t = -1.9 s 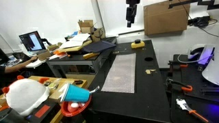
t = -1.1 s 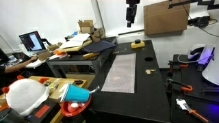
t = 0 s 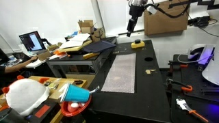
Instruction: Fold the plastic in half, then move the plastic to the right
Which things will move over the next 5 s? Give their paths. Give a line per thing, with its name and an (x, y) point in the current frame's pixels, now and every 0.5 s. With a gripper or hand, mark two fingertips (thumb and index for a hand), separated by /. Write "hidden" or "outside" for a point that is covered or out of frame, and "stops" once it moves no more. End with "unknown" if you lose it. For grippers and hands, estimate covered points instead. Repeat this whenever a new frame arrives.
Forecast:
human hand on the left: outside outside outside outside outside outside outside (18, 55)/(21, 53) (18, 57)/(20, 55) (18, 59)/(20, 57) (17, 60)/(20, 59)
gripper: (131, 31)/(128, 36) (125, 30)/(121, 35) (125, 28)/(123, 34) (126, 28)/(124, 34) (124, 18)/(121, 24) outside/(122, 4) outside/(122, 5) outside/(122, 5) (125, 1)/(122, 7) (122, 7)/(118, 11) (121, 17)/(115, 20)

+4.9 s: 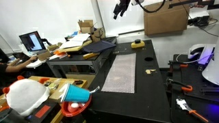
human hand on the left: (17, 60)/(20, 59) (17, 60)/(20, 59) (17, 60)/(20, 59) (17, 60)/(19, 59) (17, 60)/(20, 59) (18, 60)/(20, 59) outside outside (12, 48)/(14, 46) outside outside
gripper: (121, 16)/(115, 18) (121, 23)/(114, 24) (122, 28)/(116, 29) (122, 28)/(116, 30) (123, 30)/(117, 32) (130, 41)/(125, 44) (133, 46)/(129, 49) (134, 51)/(132, 55) (132, 48)/(131, 52) (133, 50)/(132, 54) (133, 52)/(132, 56)

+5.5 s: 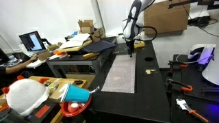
pink bubble wrap sheet: (121, 73) (121, 73) (121, 72) (121, 70) (122, 67) (118, 69) (114, 72) (115, 77) (122, 90) (132, 100) (137, 104)
gripper: (133, 52)/(132, 57) (134, 52)/(133, 57) (134, 54)/(133, 56) (133, 54)/(133, 55) (130, 49)/(130, 50) (121, 44)/(121, 44) (113, 45)/(113, 45) (111, 46)/(111, 47) (116, 53)/(117, 54) (129, 73)/(130, 73) (155, 103)/(156, 103)

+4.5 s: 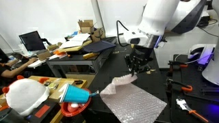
pink bubble wrap sheet: (133, 101) (137, 104) stops
human hand on the right: (34, 59)/(37, 58) (34, 59)/(37, 58) (34, 59)/(37, 58) (34, 59)/(37, 58) (17, 61)/(20, 59) (16, 63)/(18, 62) (15, 64)/(18, 63) (15, 64)/(18, 63) (15, 64)/(18, 63) (16, 63)/(19, 61) (21, 61)/(24, 60)
human hand on the left: (16, 61)/(18, 60) (16, 61)/(18, 60) (16, 58)/(18, 57) (16, 55)/(18, 53) (17, 54)/(20, 52) (18, 53)/(20, 51) (18, 53)/(21, 51) (18, 53)/(21, 51) (17, 53)/(20, 51) (16, 54)/(18, 52) outside
gripper: (130, 75)/(131, 75) (156, 104)/(158, 105) (163, 104)/(178, 109) (161, 101)/(189, 109) (137, 86)/(159, 94) (131, 79)/(150, 87) (131, 78)/(146, 87) (134, 86)/(140, 92) (127, 88)/(127, 88) (130, 90)/(130, 90) (131, 89)/(131, 89)

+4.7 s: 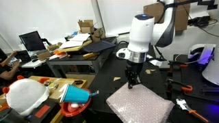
pink bubble wrap sheet: (138, 106) (138, 104) (139, 103) (137, 92) (135, 74) (136, 64) (137, 61) (134, 60) (129, 60) (125, 60) (123, 61)
human hand on the right: (16, 62)/(19, 60) (25, 61)/(28, 59) (33, 59)/(36, 58) stops
gripper: (130, 88)/(130, 88) (133, 91)/(133, 91) (134, 92)/(135, 92) (133, 82)/(133, 82) (133, 69)/(133, 69) (137, 61)/(137, 61) (141, 57)/(141, 57) (140, 57)/(140, 57) (137, 57)/(137, 57) (130, 59)/(130, 59) (125, 56)/(125, 56)

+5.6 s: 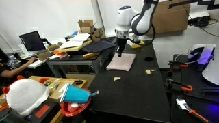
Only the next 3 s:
gripper: (120, 56)/(119, 57) (112, 56)/(112, 56) (110, 47)/(110, 47) (111, 38)/(111, 38) (113, 36)/(113, 36) (115, 34)/(115, 34) (122, 38)/(121, 38)

